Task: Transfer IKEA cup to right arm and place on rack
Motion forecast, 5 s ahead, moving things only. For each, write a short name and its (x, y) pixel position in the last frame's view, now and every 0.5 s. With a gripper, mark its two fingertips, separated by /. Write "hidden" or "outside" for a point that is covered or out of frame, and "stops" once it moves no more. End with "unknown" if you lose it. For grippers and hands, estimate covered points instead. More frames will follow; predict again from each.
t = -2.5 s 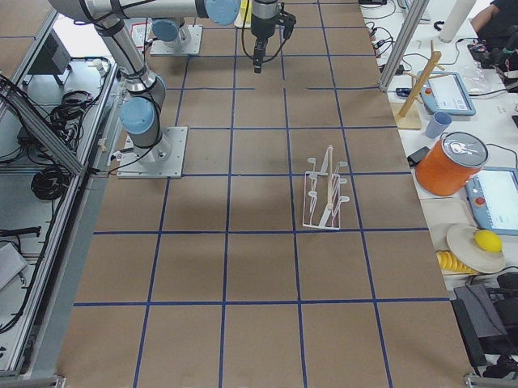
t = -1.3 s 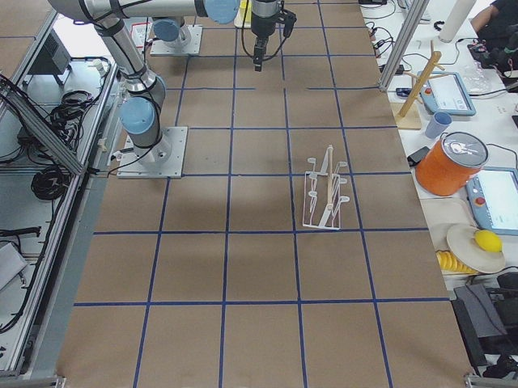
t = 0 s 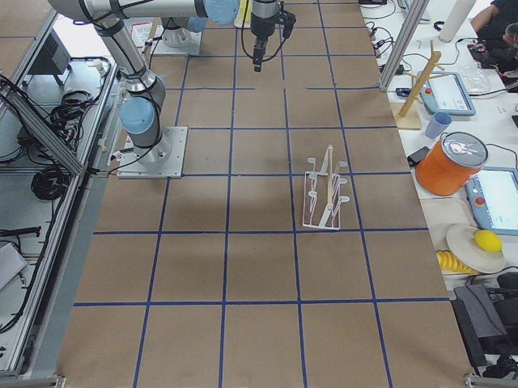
robot's right gripper: (262, 55)/(258, 71) (262, 56)/(258, 71) (262, 56)/(257, 71) (262, 56)/(257, 71) (262, 56)/(257, 71) (262, 56)/(257, 71) (261, 56)/(256, 72) (264, 53)/(258, 70) (274, 35)/(262, 56) (288, 4)/(268, 22) outside

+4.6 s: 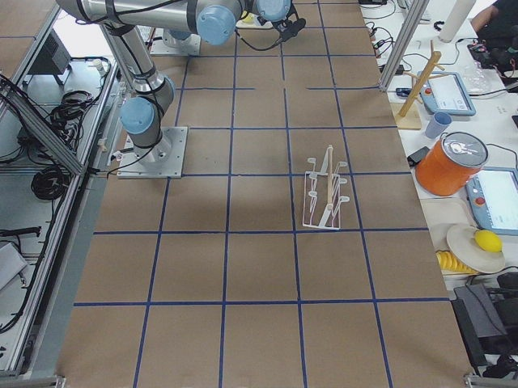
robot's right gripper: outside/(269, 15) outside outside outside outside outside outside stops

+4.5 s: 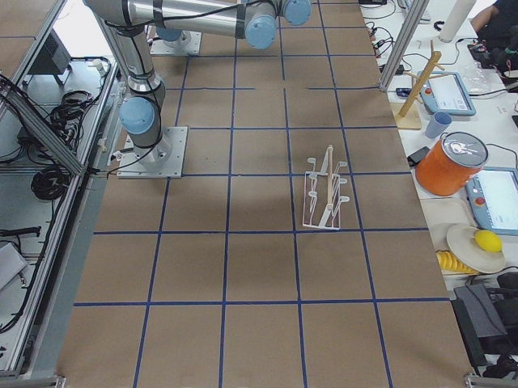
white IKEA cup: hidden hidden hidden hidden hidden hidden (289, 72) (299, 80) (318, 95) (338, 111) (346, 129)
robot's right gripper: outside outside outside outside outside (310, 19)/(293, 27) (300, 48)/(286, 60) (297, 74)/(289, 88) (319, 85)/(314, 99) (344, 97)/(340, 112) (348, 121)/(347, 136)

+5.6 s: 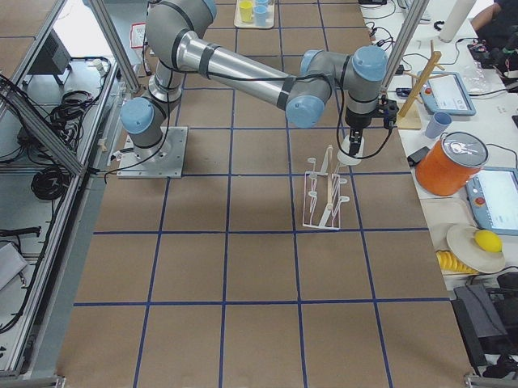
white IKEA cup: (351, 151) (350, 155) (349, 159) (346, 164) (343, 168) stops
robot's right gripper: (354, 138)/(352, 154) (354, 144)/(352, 159) (352, 147)/(350, 163) (349, 150)/(347, 165) (348, 149)/(346, 167) (350, 143)/(347, 164) (333, 101)/(328, 122) (297, 49)/(292, 68) (265, 48)/(260, 65) (261, 49)/(257, 65) (261, 55)/(257, 71)

